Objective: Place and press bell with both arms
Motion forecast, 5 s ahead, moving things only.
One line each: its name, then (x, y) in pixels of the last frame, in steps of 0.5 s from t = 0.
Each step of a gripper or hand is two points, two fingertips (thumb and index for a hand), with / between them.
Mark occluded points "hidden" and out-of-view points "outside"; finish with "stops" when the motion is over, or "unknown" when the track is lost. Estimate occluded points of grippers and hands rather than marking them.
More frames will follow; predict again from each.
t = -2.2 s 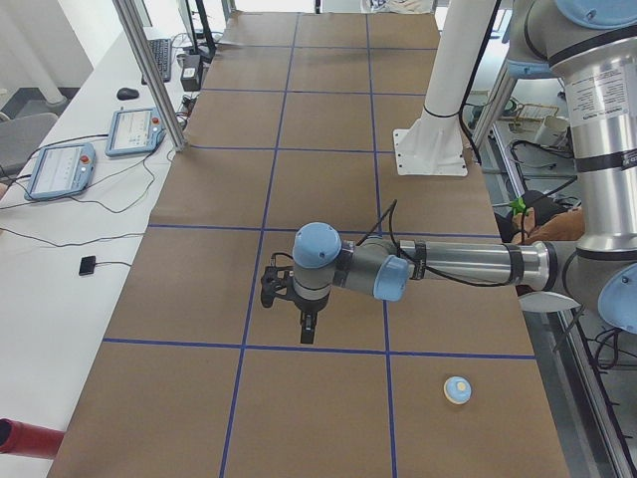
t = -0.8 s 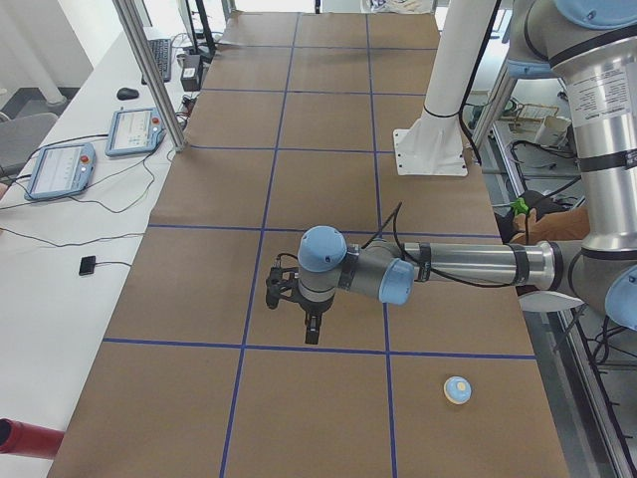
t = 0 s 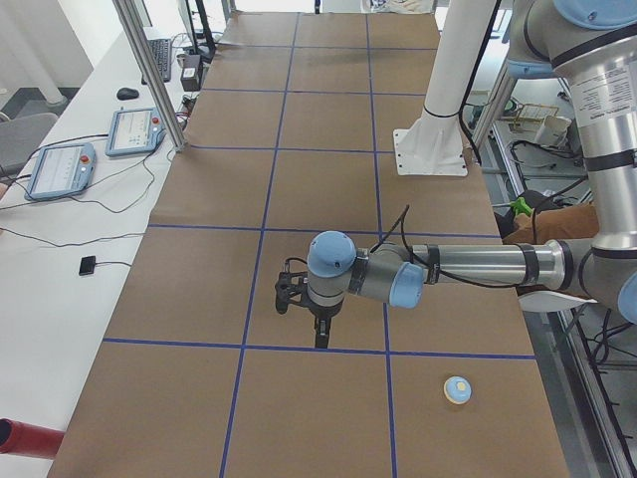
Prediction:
robot's left gripper: (320, 341)/(323, 307) (336, 350)/(338, 316) (353, 365)/(353, 330) (370, 382)/(370, 347) (398, 393)/(397, 359) (421, 399)/(423, 364) (430, 396)/(434, 362) (439, 403)/(443, 369) (440, 406)/(444, 372) (443, 400)/(445, 366) (448, 404)/(450, 370)
robot's right gripper: (318, 14)/(318, 7) (318, 15)/(316, 8) (318, 16)/(317, 9) (318, 17)/(316, 10) (318, 18)/(316, 11) (317, 19)/(314, 12) (317, 23)/(314, 16) (317, 26)/(313, 19) stops

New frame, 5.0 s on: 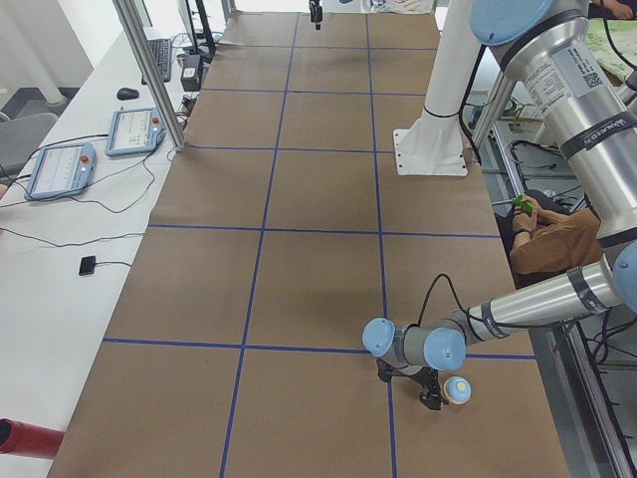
small blue bell: (457, 389) (457, 389) (457, 389) (457, 389) (457, 387) (458, 384) (460, 366) (426, 308) (383, 240) (351, 189) (340, 169)
robot's left gripper: (448, 404)/(450, 370) (453, 406)/(453, 372) (454, 404)/(455, 370) (457, 406)/(457, 374) (459, 403)/(458, 375) (459, 397)/(458, 374) (461, 366)/(460, 343) (432, 308)/(432, 288) (378, 245)/(378, 229) (343, 183)/(344, 170) (325, 150)/(327, 139)

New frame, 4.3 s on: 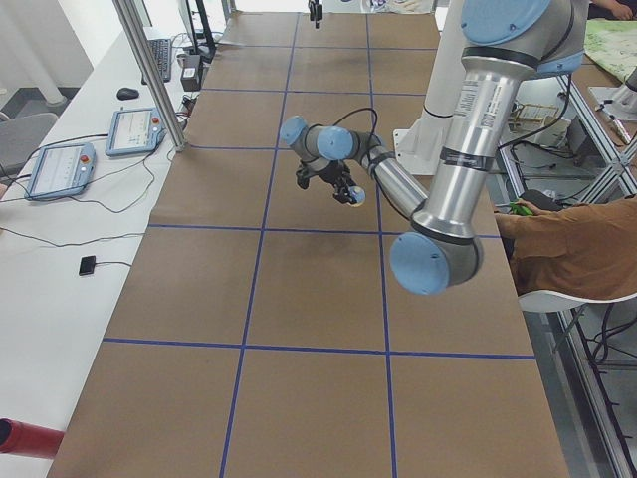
small blue bell: (355, 196) (344, 176) (332, 156) (324, 143) (324, 146) (324, 148) hidden hidden hidden hidden (323, 148)
person's hand: (526, 207)/(518, 201) (526, 207)/(518, 201) (526, 207)/(518, 201) (527, 207)/(519, 201) (527, 207)/(519, 201) (527, 207)/(519, 201) (529, 204)/(519, 202) (531, 201)/(520, 203) (533, 198)/(521, 204) (537, 198)/(520, 202) (540, 197)/(518, 200)
robot's left gripper: (354, 202)/(354, 188) (329, 156)/(330, 145) (323, 147)/(323, 137) (324, 148)/(324, 138) (324, 151)/(324, 141) (324, 151)/(325, 142) (323, 152)/(324, 142) (322, 152)/(322, 139) (305, 136)/(305, 120) (298, 154)/(299, 133) (293, 181)/(296, 158)
robot's right gripper: (318, 28)/(313, 21) (318, 29)/(313, 21) (318, 29)/(313, 22) (318, 30)/(314, 22) (318, 30)/(313, 23) (317, 30)/(313, 23) (317, 30)/(312, 23) (316, 30)/(312, 23) (308, 34)/(303, 27) (299, 68)/(298, 60) (313, 112)/(317, 103)

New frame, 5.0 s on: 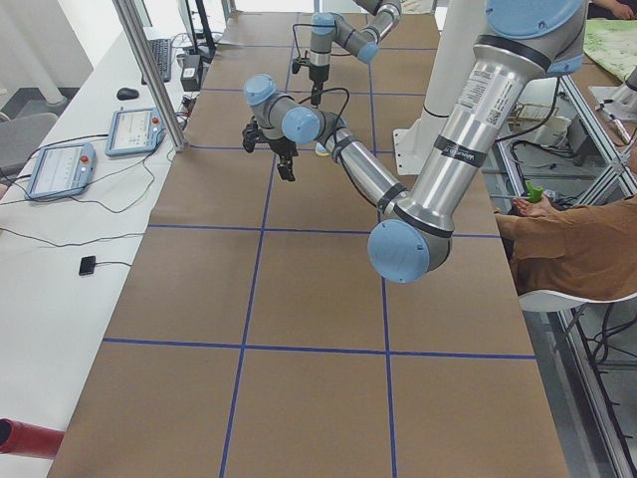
robot's left gripper: (293, 181)/(296, 158) (292, 184)/(296, 161) (293, 184)/(296, 161) (293, 183)/(297, 160) (293, 182)/(297, 158) (288, 201)/(294, 178) (281, 259)/(293, 232) (281, 315)/(293, 283) (283, 352)/(293, 316) (291, 365)/(300, 328) (286, 353)/(293, 317)
robot's right gripper: (313, 112)/(316, 103) (322, 134)/(323, 132) (321, 139)/(321, 139) (322, 142)/(322, 142) (319, 134)/(319, 134) (308, 87)/(308, 87) (308, 41)/(308, 36) (317, 13)/(316, 5) stops

